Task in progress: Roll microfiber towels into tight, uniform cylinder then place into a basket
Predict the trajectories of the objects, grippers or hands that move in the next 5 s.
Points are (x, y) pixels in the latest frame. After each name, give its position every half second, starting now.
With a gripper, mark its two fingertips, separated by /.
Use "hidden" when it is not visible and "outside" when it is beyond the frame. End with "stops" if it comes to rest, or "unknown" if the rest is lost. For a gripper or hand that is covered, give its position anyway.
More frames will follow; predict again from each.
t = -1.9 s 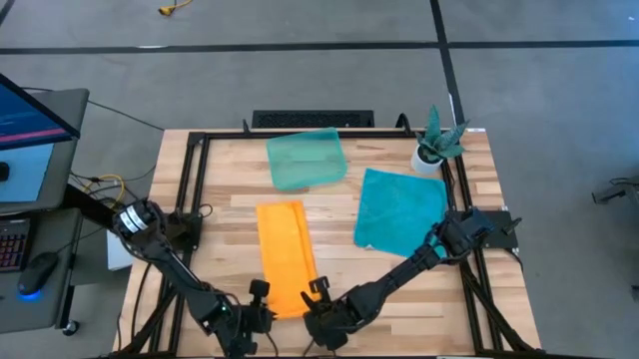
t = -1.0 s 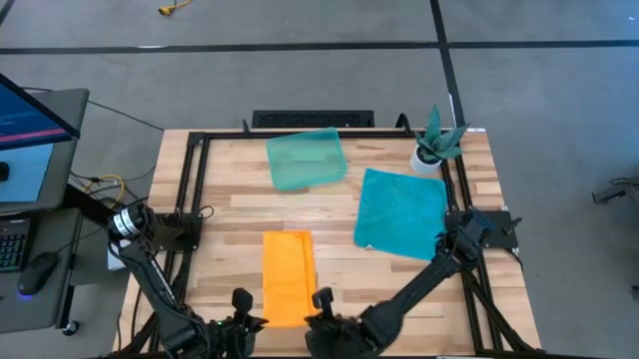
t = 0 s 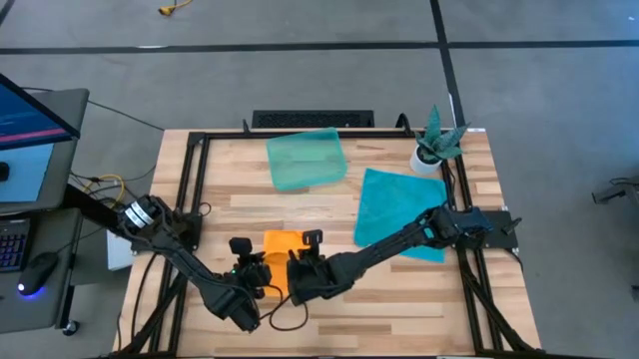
robot's left gripper: (264, 253)/(264, 253) (267, 250)/(267, 251) (262, 252)/(264, 259) (267, 280)/(268, 288) (273, 273)/(274, 281) (275, 278)/(275, 286) (274, 277)/(274, 286) (272, 286)/(272, 294) (268, 304)/(268, 313) (267, 289)/(267, 298) (266, 278)/(266, 287)
robot's right gripper: (299, 252)/(299, 251) (298, 249)/(298, 248) (298, 245)/(298, 245) (300, 244)/(300, 243) (299, 247)/(299, 245) (303, 249)/(304, 241) (321, 248)/(322, 241) (356, 259)/(358, 253) (355, 258)/(357, 252) (354, 242)/(356, 237) (357, 245)/(358, 239)

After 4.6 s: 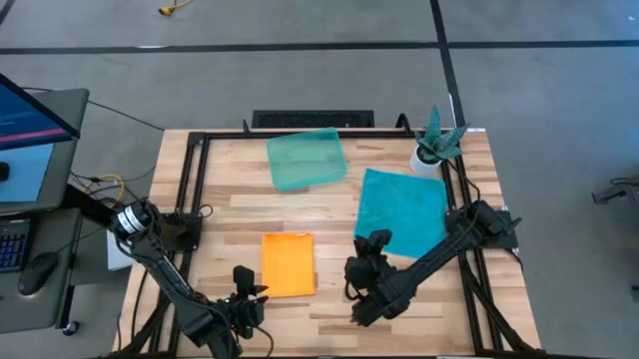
robot's left gripper: (268, 287)/(268, 295) (266, 278)/(266, 286) (275, 279)/(275, 287) (281, 285)/(280, 294) (281, 285)/(280, 294) (277, 284)/(277, 292) (271, 278)/(271, 286) (272, 283)/(271, 292) (266, 300)/(266, 309) stops
robot's right gripper: (355, 241)/(357, 235) (357, 246)/(358, 240) (340, 258)/(340, 252) (309, 288)/(308, 281) (302, 288)/(301, 282) (300, 293)/(298, 286) (305, 289)/(304, 282) (307, 290)/(305, 283) (318, 297)/(317, 289) (326, 302)/(324, 294) (324, 305)/(321, 293)

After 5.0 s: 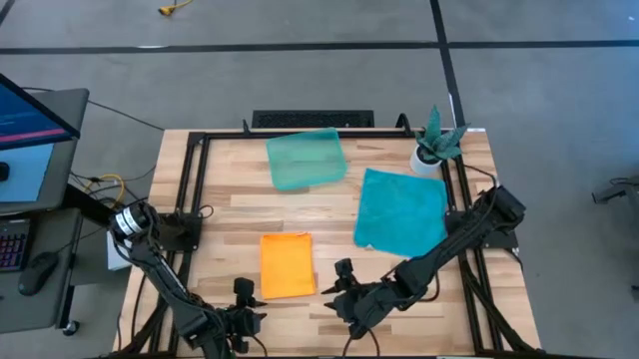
orange microfiber towel: (287, 265) (287, 265) (287, 265) (286, 263) (286, 263) (288, 264) (290, 266) (291, 278) (291, 276) (295, 265) (296, 278)
robot's left gripper: (267, 304)/(267, 313) (269, 301)/(269, 310) (272, 296)/(271, 305) (273, 291)/(273, 299) (275, 289)/(275, 297) (273, 284)/(273, 291) (271, 290)/(271, 291) (267, 306)/(267, 307) (267, 296)/(267, 296) (269, 290)/(269, 291) (271, 299)/(271, 300)
robot's right gripper: (324, 305)/(321, 293) (310, 302)/(306, 290) (308, 298)/(305, 286) (306, 290)/(304, 279) (307, 292)/(305, 280) (308, 292)/(306, 282) (307, 293)/(307, 292) (306, 311)/(306, 311) (305, 301)/(305, 300) (311, 303)/(311, 302) (315, 304)/(315, 304)

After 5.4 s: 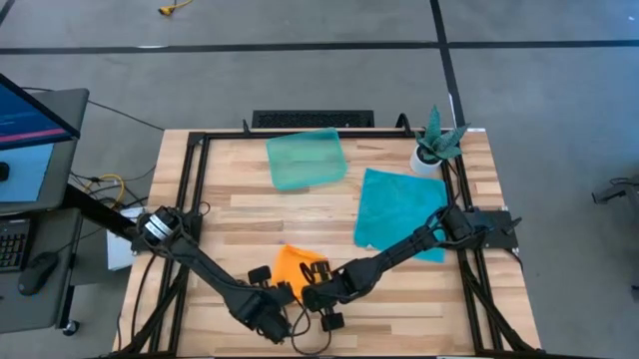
orange microfiber towel: (298, 275) (302, 296) (302, 293) (302, 295) (304, 291) (303, 288) (300, 284) stops
robot's left gripper: (270, 302)/(271, 302) (271, 327)/(271, 328) (273, 323)/(273, 323) (270, 329)/(270, 329) (273, 321)/(273, 321) (274, 315)/(274, 315) (274, 313)/(274, 314) (275, 307)/(276, 314) (269, 314)/(269, 323) (280, 319)/(278, 327) (283, 313)/(282, 321)
robot's right gripper: (316, 305)/(316, 304) (318, 328)/(317, 327) (322, 324)/(322, 323) (323, 335)/(323, 335) (327, 332)/(326, 332) (323, 317)/(323, 317) (320, 311)/(320, 311) stops

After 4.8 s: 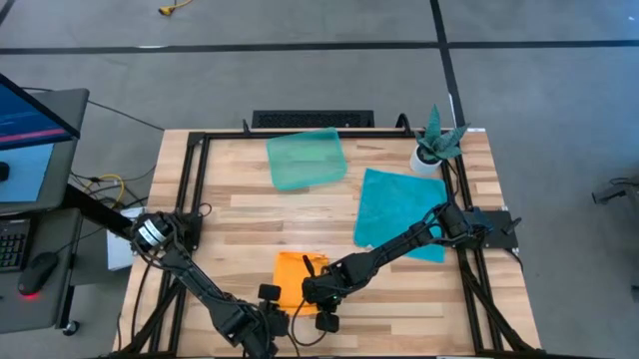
robot's left gripper: (281, 316)/(280, 324) (281, 304)/(281, 311) (279, 295)/(280, 302) stops
robot's right gripper: (321, 311)/(321, 310) (321, 311)/(321, 311) (321, 312)/(321, 311) (320, 315)/(319, 308) (331, 307)/(331, 299) (330, 309)/(329, 301) (325, 318)/(323, 311) (317, 312)/(315, 304) (313, 308)/(311, 300) (315, 315)/(311, 303) (321, 302)/(319, 289)

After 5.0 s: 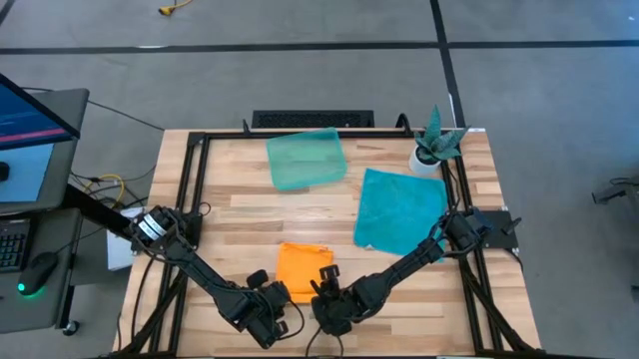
robot's left gripper: (278, 299)/(280, 306) (278, 299)/(280, 306) (278, 299)/(280, 306) (278, 299)/(281, 306) (278, 299)/(281, 306) (278, 298)/(281, 305) (279, 293)/(283, 305) (276, 304)/(276, 316) (282, 309)/(281, 319) (286, 297)/(286, 306) (287, 291)/(288, 300)

